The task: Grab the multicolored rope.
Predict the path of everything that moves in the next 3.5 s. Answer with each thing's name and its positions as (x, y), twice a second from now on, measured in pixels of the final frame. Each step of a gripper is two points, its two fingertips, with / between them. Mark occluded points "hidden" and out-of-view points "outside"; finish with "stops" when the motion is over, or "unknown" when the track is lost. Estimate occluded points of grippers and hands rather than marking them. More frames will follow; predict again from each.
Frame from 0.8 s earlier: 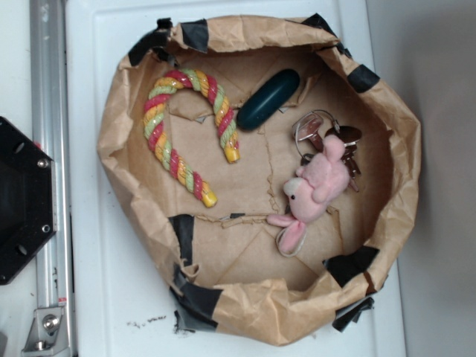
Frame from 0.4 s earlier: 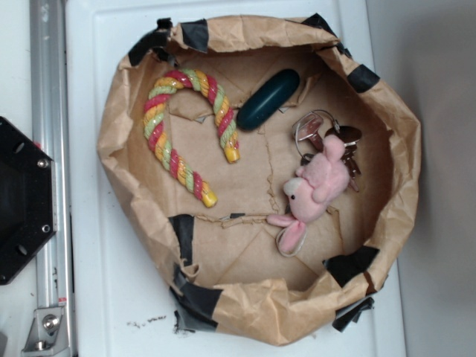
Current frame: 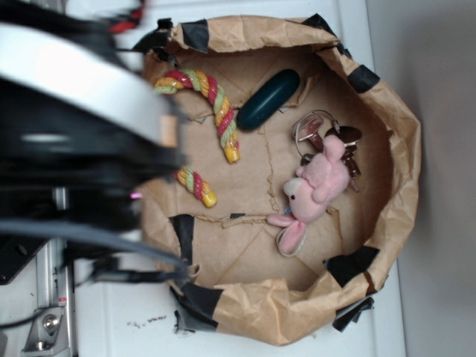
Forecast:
multicolored rope: (189, 131) (189, 131) (189, 131) (189, 131) (190, 129) (193, 130) (197, 137) (203, 143)
robot gripper: (126, 205)/(138, 112) (187, 157)/(215, 86) (207, 142)/(233, 79) (200, 124)/(222, 66) (196, 109)/(213, 64) (196, 100)/(209, 69) (201, 105)/(210, 79) (202, 108)/(210, 83)

